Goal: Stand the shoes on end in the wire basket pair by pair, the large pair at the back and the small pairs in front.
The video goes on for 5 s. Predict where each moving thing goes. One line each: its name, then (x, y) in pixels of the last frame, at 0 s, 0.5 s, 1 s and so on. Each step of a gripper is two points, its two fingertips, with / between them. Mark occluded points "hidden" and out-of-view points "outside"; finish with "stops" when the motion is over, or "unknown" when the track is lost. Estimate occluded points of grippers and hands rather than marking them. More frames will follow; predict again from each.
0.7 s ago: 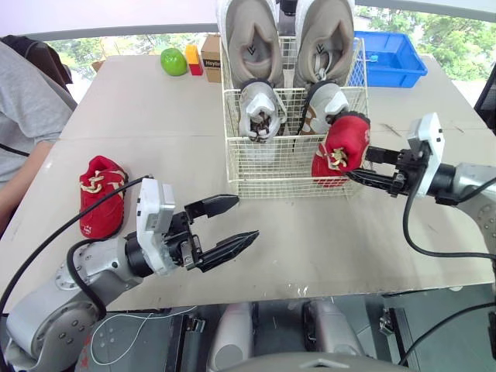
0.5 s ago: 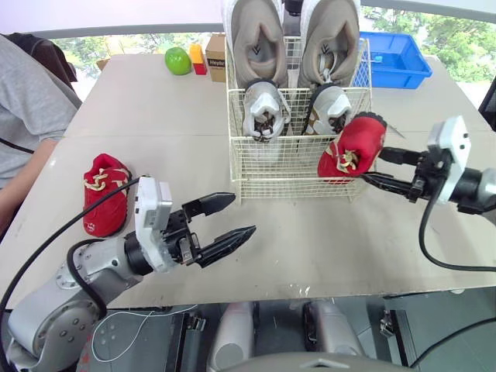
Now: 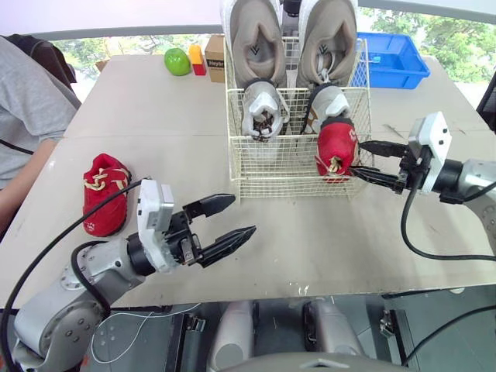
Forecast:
small red shoe: (337, 150) (337, 150) (337, 151) (335, 151) (334, 152) (333, 154) (324, 153) (329, 153) (331, 153) (336, 156) (334, 157)
small red shoe: (105, 198) (105, 198) (105, 198) (105, 198) (105, 198) (105, 198) (105, 198) (105, 198) (105, 198) (147, 162) (218, 102)
left gripper: (236, 197)/(257, 227) (236, 197)/(256, 228) (236, 198)/(256, 229) (237, 199)/(258, 229) (238, 200)/(259, 229) (239, 200)/(260, 228) (200, 182)/(222, 197) (93, 195)/(96, 201) (96, 193)/(98, 199) (137, 154)/(141, 162) (193, 100)/(205, 107)
right gripper: (359, 144)/(349, 169) (356, 136)/(336, 168) (353, 130)/(327, 165) (352, 132)/(333, 156) (351, 133)/(339, 146) (369, 143)/(344, 162) (337, 172)/(324, 220) (304, 188)/(298, 244) (311, 191)/(302, 245) (332, 190)/(316, 237) (358, 184)/(338, 228)

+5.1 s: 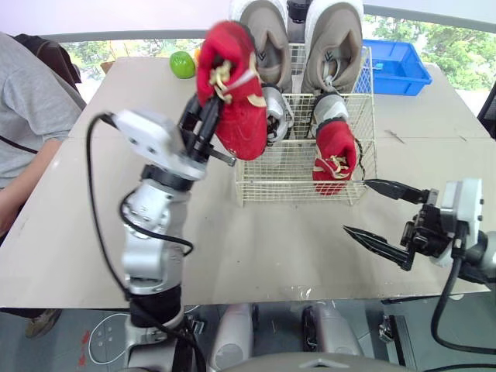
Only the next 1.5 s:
small red shoe: (233, 90) (271, 133) (265, 136) (260, 154)
left gripper: (205, 89)/(219, 95) (244, 132)/(257, 148) (240, 134)/(252, 152) (239, 151)/(248, 168)
right gripper: (363, 182)/(343, 226) (377, 179)/(353, 223) (385, 177)/(360, 220) (381, 179)/(357, 222)

